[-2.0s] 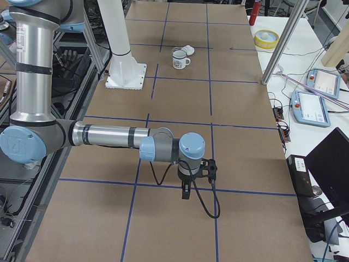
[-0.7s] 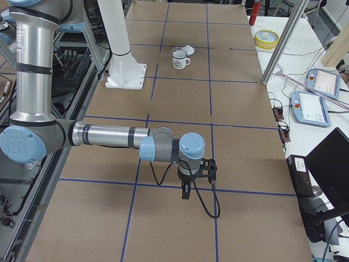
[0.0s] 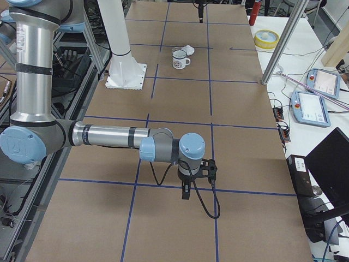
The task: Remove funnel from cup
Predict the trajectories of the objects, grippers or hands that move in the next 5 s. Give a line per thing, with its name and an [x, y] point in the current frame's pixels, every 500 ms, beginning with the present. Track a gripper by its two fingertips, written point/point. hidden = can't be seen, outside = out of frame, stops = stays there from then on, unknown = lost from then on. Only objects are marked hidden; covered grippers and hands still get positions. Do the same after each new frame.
clear glass funnel: [179, 54] [179, 54] [179, 54] [179, 54] [179, 54] [179, 54] [180, 48] [181, 43] [188, 41] [202, 42] [211, 45]
robot's left gripper: [201, 20]/[200, 24] [193, 31]/[193, 37] [185, 42]/[184, 49] [179, 51]/[178, 58] [179, 55]/[178, 60] [178, 57]/[178, 59] [179, 54]/[179, 54] [182, 43]/[182, 44] [192, 38]/[193, 38] [209, 39]/[209, 39] [219, 42]/[219, 42]

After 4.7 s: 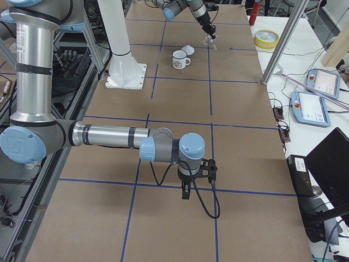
clear glass funnel: [209, 42] [214, 47] [218, 52] [220, 55] stops
robot's left gripper: [215, 41]/[215, 41] [222, 45]/[223, 45] [223, 50]/[223, 50] [222, 51]/[223, 51] [220, 52]/[224, 50] [217, 50]/[224, 47] [205, 42]/[210, 43] [194, 43]/[196, 47] [191, 41]/[192, 47] [190, 42]/[191, 48] [190, 44]/[190, 49]

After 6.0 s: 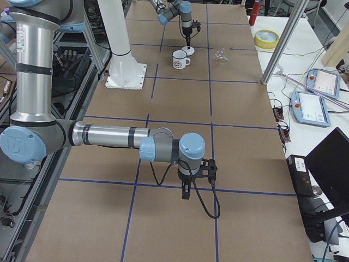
white lid with knob: [188, 50] [187, 45] [187, 40] [187, 35] [183, 43] [180, 50] stops
robot's left gripper: [188, 47]/[188, 51] [188, 47]/[188, 49] [189, 35]/[189, 37] [187, 31]/[188, 33] [181, 43]/[182, 46] [180, 48]/[181, 51] stops

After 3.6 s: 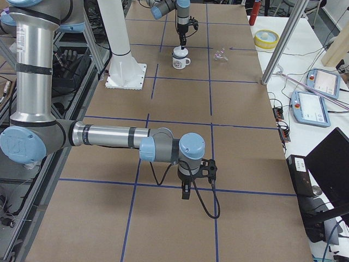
robot's left gripper: [181, 48]/[182, 51] [181, 49]/[181, 51] [181, 49]/[181, 52] [181, 49]/[182, 52] [181, 49]/[182, 52] [181, 49]/[181, 52] [181, 49]/[181, 52] [181, 49]/[181, 52] [180, 48]/[182, 53] [180, 46]/[182, 52] [183, 40]/[184, 46]

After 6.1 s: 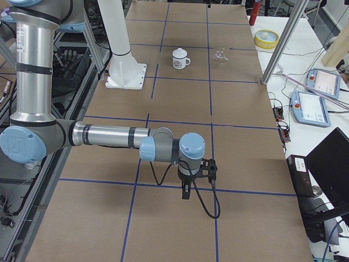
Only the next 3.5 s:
robot's left gripper: [207, 1]/[205, 7] outside outside stops

